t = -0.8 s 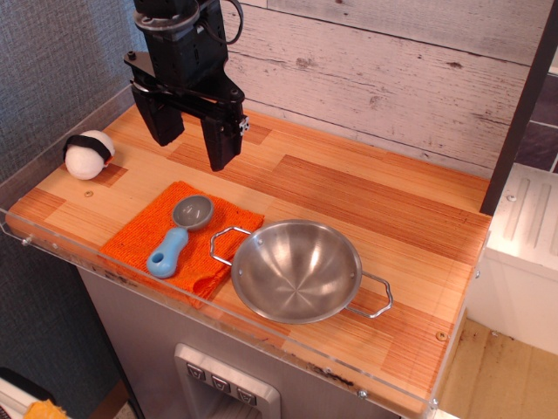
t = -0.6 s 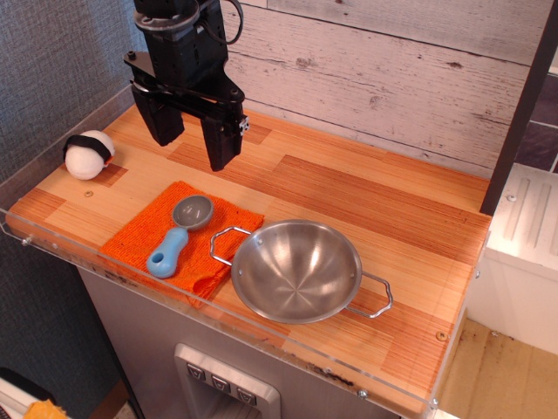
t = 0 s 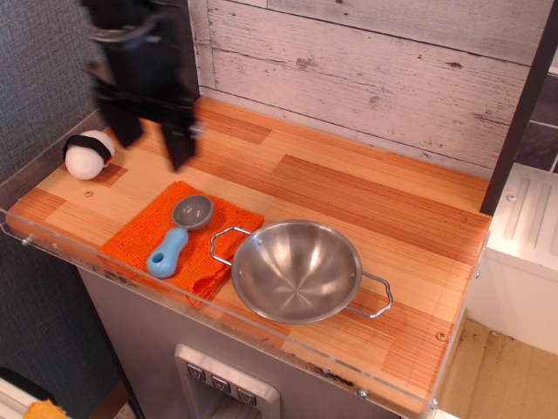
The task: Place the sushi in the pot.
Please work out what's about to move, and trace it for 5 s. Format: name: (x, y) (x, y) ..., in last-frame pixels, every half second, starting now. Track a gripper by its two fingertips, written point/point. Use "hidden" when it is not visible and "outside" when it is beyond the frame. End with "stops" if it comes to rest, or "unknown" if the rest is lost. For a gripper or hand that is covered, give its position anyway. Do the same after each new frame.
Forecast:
white sushi with black band: (89, 155) (89, 155) (89, 155) (88, 155) (86, 160) (148, 110) (233, 180) (284, 237) (289, 246) (295, 264) (301, 282)
black robot gripper: (127, 144)/(179, 168) (78, 133)/(127, 152) (51, 147)/(100, 164) (55, 167)/(103, 182) (64, 180)/(99, 189) (122, 135)/(166, 145) (203, 202)/(253, 218) (254, 257)/(303, 276) (256, 266)/(311, 285) (243, 232)/(306, 251) (224, 186)/(289, 206)

